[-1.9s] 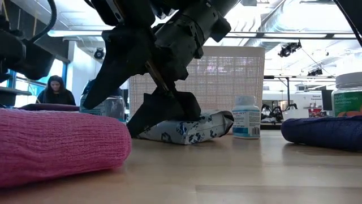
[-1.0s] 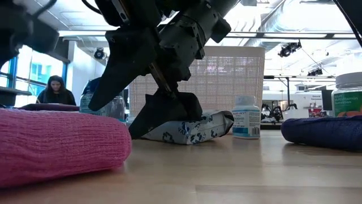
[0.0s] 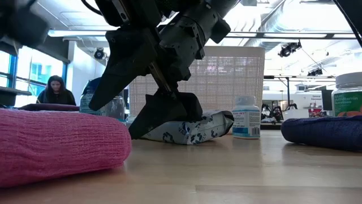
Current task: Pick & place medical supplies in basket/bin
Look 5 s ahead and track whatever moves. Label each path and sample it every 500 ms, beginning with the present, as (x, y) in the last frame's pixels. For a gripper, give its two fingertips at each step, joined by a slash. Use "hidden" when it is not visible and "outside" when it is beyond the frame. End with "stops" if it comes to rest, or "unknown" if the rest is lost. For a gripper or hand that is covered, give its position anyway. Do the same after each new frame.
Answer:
white and teal plastic pack: hidden hidden (71, 116) (75, 110) (72, 108) (65, 106) hidden hidden hidden hidden (37, 120)
clear bottle with blue cap: (102, 112) (102, 112) (102, 112) hidden (109, 112) (109, 112) (112, 112) (117, 112) stops
robot's left gripper: outside outside/(7, 106) outside outside outside outside outside (50, 19)/(57, 8) (22, 61)/(25, 53) outside (17, 105)/(22, 100)
robot's right gripper: (98, 109)/(128, 139) (98, 108)/(128, 139) (95, 101)/(124, 135) (76, 88)/(106, 122) (74, 88)/(99, 117) (63, 79)/(85, 105) (77, 79)/(90, 96) (115, 13)/(116, 14) (90, 8)/(108, 38) (69, 77)/(96, 107) (70, 81)/(96, 108)

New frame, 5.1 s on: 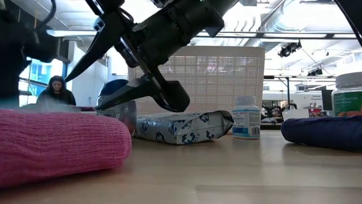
white and teal plastic pack: (37, 120) (31, 116) hidden hidden hidden hidden hidden hidden hidden hidden (42, 108)
clear bottle with blue cap: (117, 112) (117, 112) (117, 112) (117, 112) (118, 112) (117, 112) (115, 112) (116, 112) (116, 112) (117, 112) (124, 112)
robot's left gripper: (7, 117)/(11, 115) outside outside (5, 123)/(13, 120) outside (14, 100)/(23, 95) (27, 106)/(36, 101) (18, 119)/(27, 114) (19, 119)/(27, 114) (19, 120)/(27, 116) (2, 132)/(9, 129)
robot's right gripper: (71, 81)/(96, 108) (59, 65)/(84, 96) (60, 82)/(98, 121) (71, 94)/(107, 125) (74, 97)/(109, 127) (97, 113)/(129, 134) (82, 123)/(115, 146) (105, 141)/(130, 152) (107, 166)/(130, 174) (88, 128)/(111, 141) (69, 94)/(97, 119)

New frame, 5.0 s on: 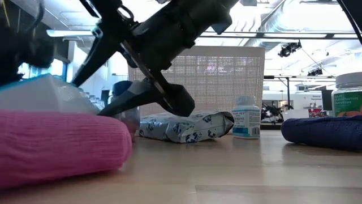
white and teal plastic pack: (42, 108) hidden hidden hidden (50, 106) (51, 101) (61, 98) (109, 41) (158, 8) (186, 31) (187, 54)
robot's left gripper: (2, 132)/(9, 129) outside/(5, 141) (1, 103)/(7, 95) (9, 123)/(6, 119) (13, 126)/(11, 123) (16, 128)/(16, 125) outside (20, 39)/(18, 20) outside outside outside
robot's right gripper: (69, 94)/(97, 119) (63, 90)/(102, 124) (62, 89)/(102, 125) (64, 91)/(104, 125) (68, 91)/(106, 123) (21, 97)/(60, 140) (40, 84)/(59, 106) (106, 16)/(120, 36) outside/(172, 5) (191, 28)/(194, 34) (191, 63)/(193, 68)

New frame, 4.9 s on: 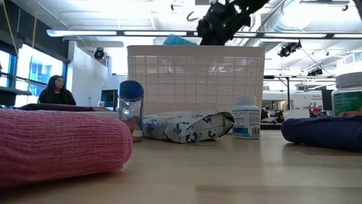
robot's left gripper: outside (171, 8)/(175, 0) (173, 19)/(177, 12) (173, 19)/(177, 12) (174, 18)/(177, 11) (174, 17)/(178, 10) (177, 24)/(180, 17) (177, 40)/(181, 34) (177, 39)/(181, 32) (174, 13)/(177, 6) (170, 5)/outside
robot's right gripper: (194, 57)/(195, 62) (188, 83)/(190, 88) (188, 85)/(192, 90) (185, 81)/(189, 88) (182, 75)/(185, 81) (184, 78)/(191, 88) (190, 70)/(197, 75) (194, 73)/(200, 78) (214, 88)/(218, 88) (203, 94)/(206, 94) (196, 90)/(199, 90)

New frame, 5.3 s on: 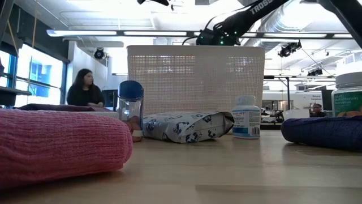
white pouch with blue print: (186, 127) (186, 127) (186, 127) (186, 127) (186, 127) (186, 127) (186, 127) (185, 127) (182, 126) (180, 126) (174, 125)
robot's left gripper: (169, 6)/outside (168, 7)/(171, 0) (168, 7)/(171, 0) (163, 9)/(166, 2) (151, 8)/outside outside outside outside outside outside outside
robot's right gripper: (203, 95)/(207, 95) (195, 100)/(199, 100) (196, 91)/(201, 91) (193, 44)/(197, 50) (185, 11)/(190, 26) (184, 28)/(192, 43) (171, 57)/(187, 69) (166, 73)/(188, 86) (175, 103)/(196, 107) (171, 117)/(193, 120) (155, 113)/(177, 118)

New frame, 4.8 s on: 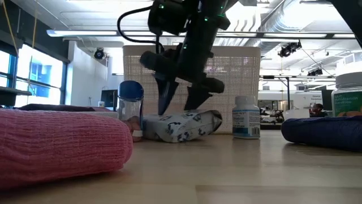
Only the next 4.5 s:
white pouch with blue print: (178, 126) (168, 124) (159, 121) (157, 101) (161, 29) (180, 28) hidden hidden hidden hidden
clear bottle with blue cap: (131, 112) (114, 111) (97, 110) (85, 110) stops
robot's right gripper: (162, 114)/(183, 118) (152, 119)/(169, 125) (155, 122)/(157, 123) (149, 79)/(149, 79) (166, 14)/(166, 14) (182, 19)/(182, 19) (174, 54)/(174, 54) (171, 65)/(171, 65) (171, 68)/(172, 69) (175, 59)/(179, 62)

